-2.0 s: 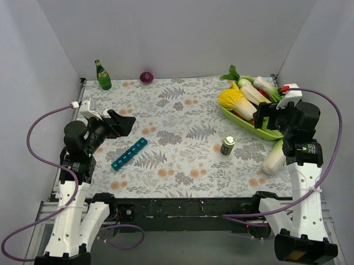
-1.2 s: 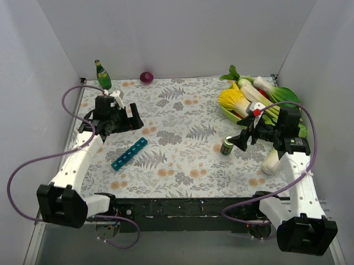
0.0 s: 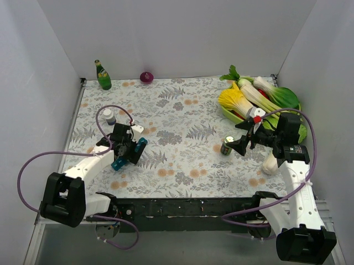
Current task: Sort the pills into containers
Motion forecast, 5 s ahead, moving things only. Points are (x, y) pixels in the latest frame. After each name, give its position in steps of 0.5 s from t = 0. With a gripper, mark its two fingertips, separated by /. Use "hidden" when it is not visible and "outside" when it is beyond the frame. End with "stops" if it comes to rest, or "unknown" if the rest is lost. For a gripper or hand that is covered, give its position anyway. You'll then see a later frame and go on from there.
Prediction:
teal weekly pill organizer: (129, 154) (131, 156) (146, 156) (170, 163) (181, 164) (182, 166) (181, 167) (177, 168) (174, 168) stops
left gripper: (136, 163)/(128, 148) (134, 163)/(128, 151) (148, 162)/(141, 152) (172, 167)/(167, 158) (180, 170)/(177, 161) (181, 172)/(177, 162) (179, 173)/(176, 164) (177, 174)/(173, 164) (176, 173)/(172, 164) (176, 173)/(172, 164) (177, 171)/(172, 161)
right gripper: (226, 144)/(235, 126) (226, 145)/(235, 126) (227, 149)/(233, 129) (213, 165)/(210, 144) (203, 168)/(199, 149) (200, 167)/(196, 151) (199, 165)/(196, 154) (196, 166)/(194, 158) (193, 159)/(192, 152) (193, 147)/(193, 139) (201, 138)/(199, 127)

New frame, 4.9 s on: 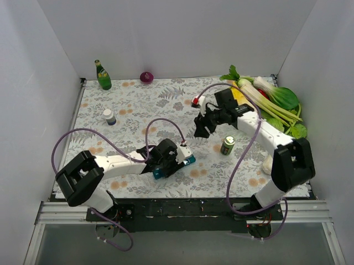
green pill bottle: (227, 146) (227, 146) (227, 146) (227, 146) (227, 146) (223, 148) (207, 149) (208, 143) (207, 144) (206, 152) (206, 156)
green pill bottle cap: (230, 141) (230, 141) (230, 141) (230, 141) hidden hidden hidden hidden hidden (199, 150) (199, 155)
left gripper: (176, 172)/(172, 162) (182, 164)/(175, 153) (216, 145)/(216, 124) (229, 154)/(231, 135) (233, 148)/(225, 138) (226, 150)/(221, 140) (202, 152)/(207, 144) (202, 147)/(207, 138) (200, 148)/(205, 138) (186, 160)/(179, 138) (201, 168)/(200, 145)
right gripper: (195, 136)/(195, 126) (233, 146)/(225, 137) (251, 147)/(242, 138) (258, 147)/(247, 137) (258, 148)/(246, 138) (252, 155)/(240, 145) (217, 159)/(219, 140) (203, 157)/(210, 136) (203, 154)/(210, 138) (205, 163)/(211, 144) (205, 168)/(210, 149)

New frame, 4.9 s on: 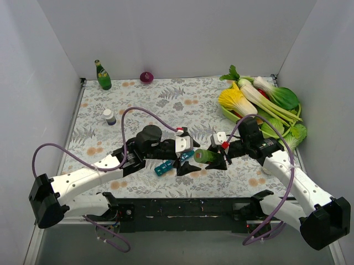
green pill bottle cap: (199, 156) (199, 152) (199, 149) (199, 148) (200, 156) (200, 158) hidden hidden (201, 155) stops
left gripper: (201, 169)/(200, 145) (202, 160)/(199, 146) (200, 154)/(203, 145) (193, 162)/(186, 149) (199, 170)/(195, 147) (203, 167)/(201, 149) (202, 159)/(204, 150) (202, 159)/(198, 147) (195, 172)/(188, 152) (198, 172)/(195, 153) (204, 162)/(202, 149)

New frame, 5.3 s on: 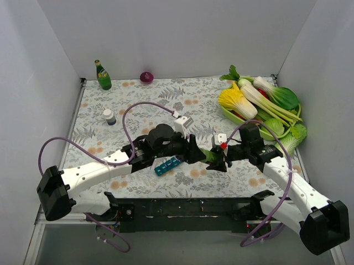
green pill bottle: (208, 156) (209, 154) (209, 154) (209, 157) (209, 158) (209, 158) (209, 156) (210, 154) (217, 144) (228, 123) (229, 113)
green pill bottle cap: (201, 154) (201, 152) (201, 151) (201, 155) (201, 156) (201, 156) (202, 155) hidden (190, 151) hidden (147, 149)
left gripper: (205, 160)/(201, 149) (199, 156)/(207, 148) (194, 159)/(203, 149) (194, 175)/(190, 151) (203, 166)/(200, 145) (205, 164)/(203, 149) (204, 160)/(205, 149) (197, 156)/(202, 148) (179, 154)/(186, 146) (157, 153)/(163, 147) (144, 153)/(152, 146)
right gripper: (206, 168)/(212, 149) (208, 166)/(214, 147) (208, 165)/(214, 147) (208, 169)/(213, 149) (208, 170)/(213, 150) (208, 170)/(213, 150) (208, 168)/(214, 149) (208, 165)/(215, 147) (210, 154)/(221, 136) (214, 132)/(233, 115) (212, 123)/(235, 108)

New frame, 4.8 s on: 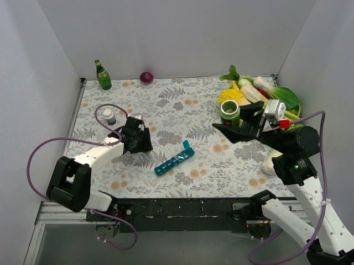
green pill bottle: (231, 115) (226, 111) (216, 126) (209, 139) (202, 150) (201, 150) (202, 145) (200, 146) (199, 146) stops
left gripper: (147, 153)/(152, 146) (140, 152)/(153, 146) (150, 141)/(145, 125) (152, 139)/(141, 123) (152, 140)/(138, 128) (150, 139)/(136, 129) (149, 138)/(135, 128) (149, 137)/(135, 128) (149, 137)/(135, 128) (149, 137)/(135, 128) (157, 148)/(143, 137)
right gripper: (213, 124)/(237, 108) (211, 120)/(232, 107) (206, 134)/(222, 121) (203, 146)/(213, 133) (202, 156)/(204, 143) (201, 155)/(202, 143) (200, 151)/(202, 139) (199, 152)/(200, 140) (198, 152)/(199, 140) stops

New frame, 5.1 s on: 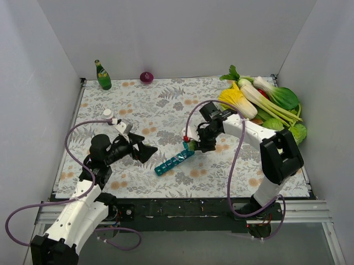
teal weekly pill organizer: (174, 162) (174, 162) (175, 162) (174, 163) (168, 165) stops
green pill bottle: (197, 145) (203, 137) (208, 137) (210, 136) (212, 140) (215, 131) (219, 120) (223, 109) (203, 144) (196, 151) (194, 149)
left gripper: (158, 149)/(144, 138) (172, 165)/(164, 149) (179, 168)/(172, 155) (176, 168)/(172, 158) (170, 170)/(167, 160) (168, 171)/(163, 157) (165, 169)/(159, 155) (162, 167)/(154, 153) (159, 151)/(146, 141) (153, 142)/(138, 138) (150, 141)/(136, 137)
right gripper: (196, 151)/(197, 139) (203, 148)/(207, 131) (204, 149)/(213, 131) (205, 149)/(216, 130) (206, 152)/(216, 132) (207, 143)/(220, 124) (208, 130)/(225, 113) (209, 117)/(230, 103) (203, 152)/(206, 138) (199, 157)/(197, 144) (196, 155)/(195, 142)

